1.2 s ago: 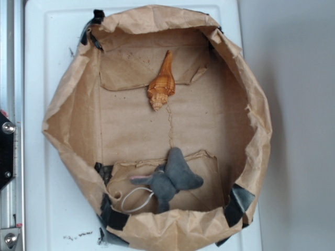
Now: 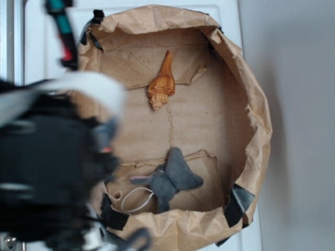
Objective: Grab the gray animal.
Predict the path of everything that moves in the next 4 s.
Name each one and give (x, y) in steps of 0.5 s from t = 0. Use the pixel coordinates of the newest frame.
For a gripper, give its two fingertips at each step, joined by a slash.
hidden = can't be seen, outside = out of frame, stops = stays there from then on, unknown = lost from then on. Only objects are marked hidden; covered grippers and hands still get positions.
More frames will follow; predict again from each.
black robot gripper: (99, 162)/(37, 170) (119, 110)/(63, 139) (168, 98)/(119, 126) (193, 98)/(145, 123) (184, 110)/(133, 131) (165, 141)/(112, 153) (188, 170)/(139, 176) (187, 172)/(151, 180) (181, 170)/(163, 177)

